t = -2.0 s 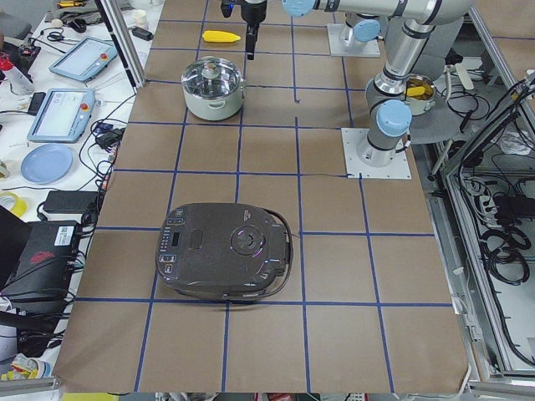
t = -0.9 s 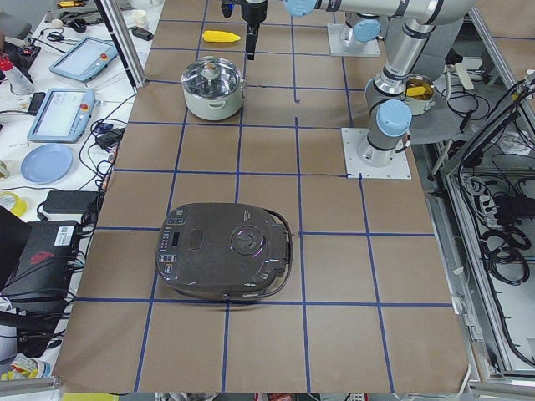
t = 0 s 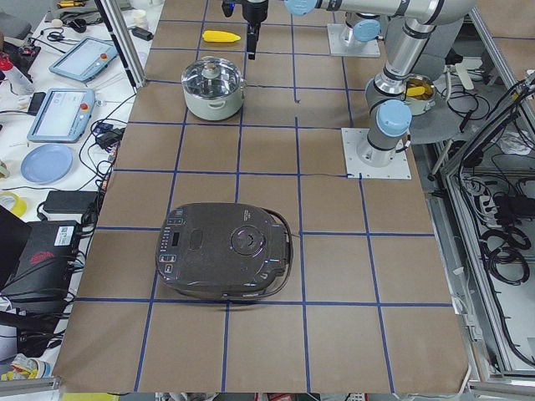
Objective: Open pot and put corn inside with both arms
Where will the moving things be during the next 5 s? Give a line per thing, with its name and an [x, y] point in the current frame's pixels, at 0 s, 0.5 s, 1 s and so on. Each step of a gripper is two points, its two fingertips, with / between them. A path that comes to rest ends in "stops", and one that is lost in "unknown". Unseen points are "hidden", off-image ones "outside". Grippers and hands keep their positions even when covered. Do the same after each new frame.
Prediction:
glass pot lid: [211, 78] [211, 78] [211, 78] [211, 78] [211, 78] [211, 78] [211, 78] [211, 78] [211, 78] [205, 78] [199, 78]
robot's left gripper: [252, 61]/[255, 44] [252, 60]/[255, 44] [252, 61]/[255, 44] [252, 60]/[255, 44] [251, 61]/[254, 44] [234, 72]/[237, 55] [210, 79]/[212, 63] [206, 75]/[207, 60] [210, 78]/[211, 65] [209, 76]/[210, 68] [199, 76]/[201, 68]

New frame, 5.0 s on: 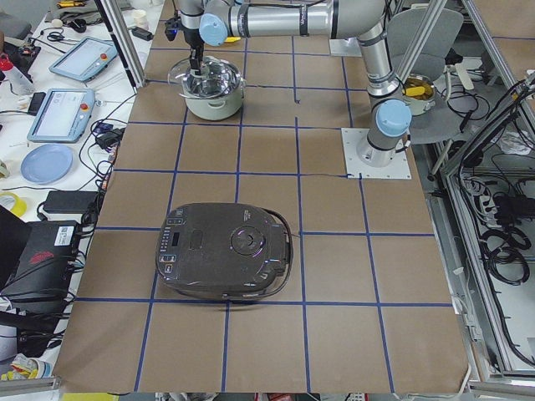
glass pot lid: [199, 78] [199, 126] [210, 147] [223, 163] [229, 170] stops
yellow corn cob: [221, 37] [221, 37] [221, 37] [221, 37] [220, 36] [220, 34] [219, 33] [216, 32] [215, 38] [219, 60] [220, 72]
robot's left gripper: [199, 76]/[201, 68] [196, 122]/[199, 113] [211, 162]/[216, 153] [226, 170]/[230, 161] [227, 169]/[231, 160] [224, 170]/[230, 154] [221, 149]/[229, 130] [236, 107]/[243, 88] [251, 82]/[255, 64] [257, 67]/[258, 50] [258, 62]/[259, 45]
robot's right gripper: outside outside [208, 25]/[209, 15] [210, 42]/[212, 31] [215, 47]/[217, 37] [215, 46]/[216, 37] [212, 37]/[212, 33] [206, 31]/[206, 27] [208, 45]/[209, 40] [212, 68]/[214, 63] [212, 84]/[213, 79]

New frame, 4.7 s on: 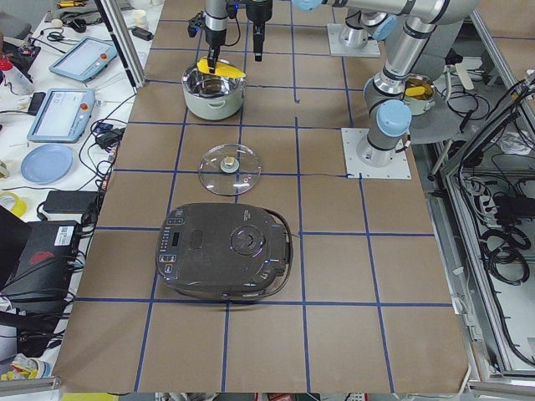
yellow corn cob: [221, 69] [220, 75] [219, 80] [218, 85] [217, 86] [215, 88] [214, 90] stops
robot's right gripper: [213, 76]/[215, 71] [213, 87]/[214, 82] [213, 93]/[214, 88] [209, 93]/[211, 88] [208, 95]/[209, 90] [209, 97]/[210, 92] [208, 98]/[211, 90] [205, 88]/[209, 77] [209, 51]/[213, 40] [229, 5]/outside outside

